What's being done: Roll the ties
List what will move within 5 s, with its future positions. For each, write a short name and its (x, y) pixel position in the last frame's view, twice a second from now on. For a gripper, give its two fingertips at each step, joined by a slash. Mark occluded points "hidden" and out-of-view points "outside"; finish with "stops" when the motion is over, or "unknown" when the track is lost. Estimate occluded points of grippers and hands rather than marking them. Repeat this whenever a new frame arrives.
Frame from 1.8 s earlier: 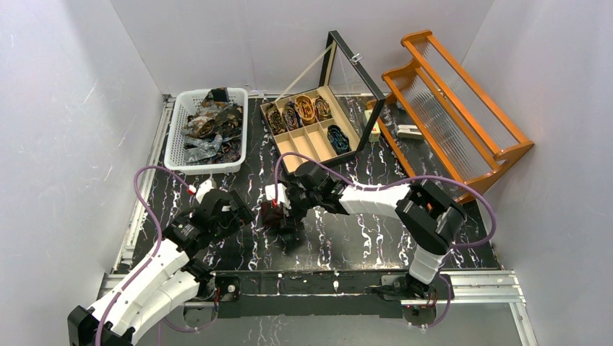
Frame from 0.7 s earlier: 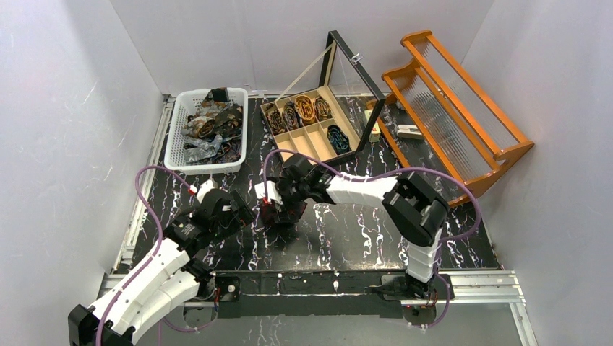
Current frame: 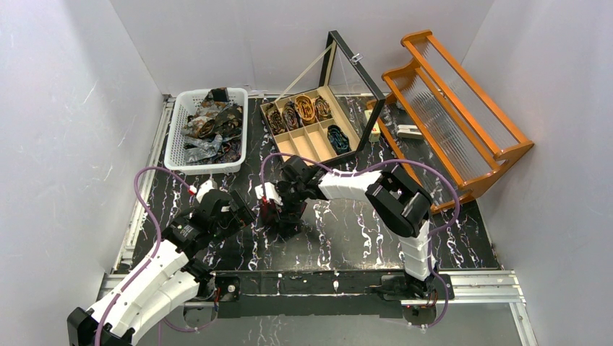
dark red rolled tie: (278, 213) (281, 219) (285, 225) stops
robot's left gripper: (235, 231)/(256, 215) (238, 230)/(258, 214) (246, 231)/(267, 217) (253, 229)/(273, 215) (258, 228)/(277, 215) (261, 229)/(280, 217) (266, 230)/(284, 218) (265, 229)/(284, 218) (261, 230)/(281, 219) (266, 226)/(285, 215) (275, 229)/(288, 216)
robot's right gripper: (280, 227)/(274, 205) (284, 239)/(284, 221) (280, 235)/(284, 208) (302, 208)/(320, 205) (298, 223)/(310, 226) (295, 225)/(303, 227) (301, 229)/(306, 230) (296, 222)/(308, 225) (292, 219)/(301, 221) stops

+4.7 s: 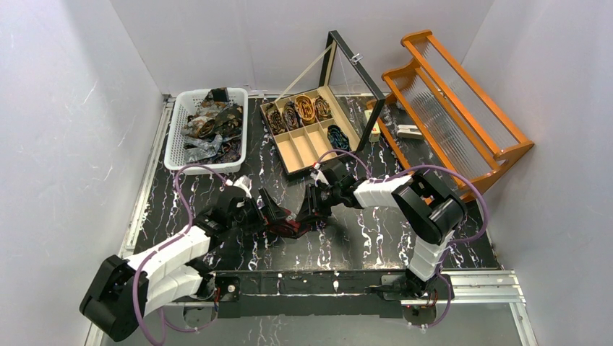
dark red rolled tie: (288, 225) (288, 225) (288, 225) (288, 225) (288, 224) (290, 221) (294, 216) (298, 211) stops
robot's left gripper: (270, 226)/(287, 214) (277, 229)/(289, 217) (279, 228)/(288, 218) (283, 228)/(288, 224) (284, 226)/(288, 223) (288, 222)/(292, 220) (293, 219)/(296, 218) (295, 215)/(298, 215) stops
robot's right gripper: (296, 220)/(302, 222) (296, 222)/(302, 224) (295, 224)/(301, 225) (295, 224)/(300, 226) (295, 216)/(306, 218) (296, 205)/(304, 202) (301, 200)/(303, 195) (305, 205)/(304, 202) (304, 210)/(302, 210) (301, 211)/(300, 212) (296, 213)/(296, 215)

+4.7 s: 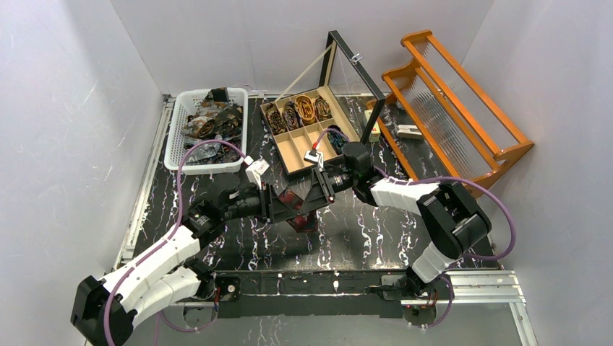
dark red rolled tie: (299, 210) (297, 211) (296, 211) (295, 209) (295, 208) (297, 206) (298, 206) (297, 207) (295, 206) (294, 182) (314, 150)
robot's left gripper: (293, 212)/(297, 213) (292, 213)/(296, 214) (292, 211)/(295, 212) (293, 210)/(296, 210) (293, 211)/(296, 211) (294, 208)/(296, 208) (293, 207)/(296, 207) (292, 206)/(295, 206) (275, 201)/(287, 201) (245, 203)/(264, 197) (241, 210)/(263, 202)
robot's right gripper: (298, 212)/(299, 213) (296, 214)/(296, 215) (296, 213)/(295, 214) (296, 217)/(294, 218) (298, 215)/(297, 215) (299, 217)/(295, 216) (296, 217)/(294, 218) (295, 217)/(293, 217) (292, 219)/(292, 219) (291, 195)/(297, 194) (316, 152)/(325, 150)

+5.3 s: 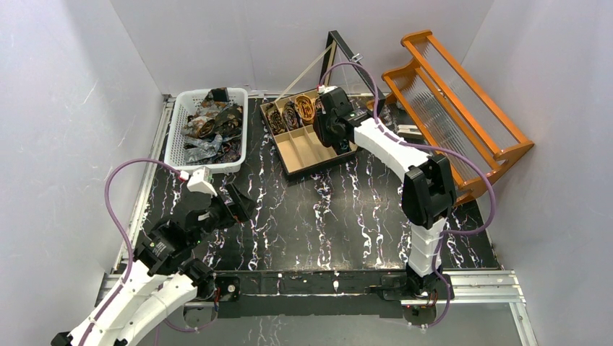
robot's right gripper: (324, 139)/(333, 137) (332, 137)/(340, 136) (323, 143)/(331, 142) (321, 147)/(329, 147) (321, 150)/(329, 149) (320, 149)/(328, 147) (318, 150)/(329, 148) (315, 150)/(331, 147) (315, 149)/(331, 146) (315, 141)/(331, 138) (322, 142)/(326, 141)

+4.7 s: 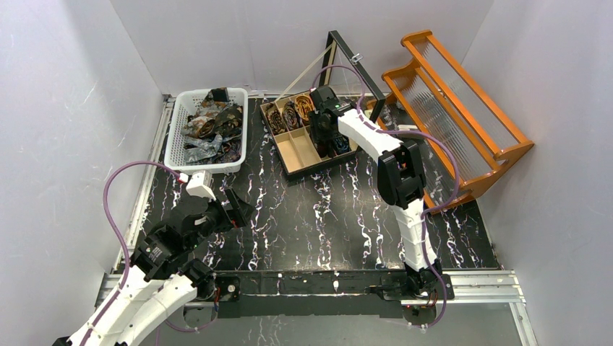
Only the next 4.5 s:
robot's left gripper: (232, 212)/(255, 206) (232, 212)/(255, 206) (233, 213)/(257, 207) (234, 213)/(257, 207) (234, 213)/(257, 207) (234, 213)/(258, 207) (234, 213)/(257, 206) (231, 202)/(256, 195) (213, 181)/(243, 172) (184, 178)/(213, 165)
robot's right gripper: (317, 141)/(330, 139) (322, 142)/(326, 141) (321, 136)/(331, 134) (323, 135)/(330, 134) (326, 141)/(328, 141) (325, 141)/(327, 141) (318, 130)/(337, 128) (324, 182)/(342, 181) (320, 150)/(341, 140) (344, 140)/(372, 137)

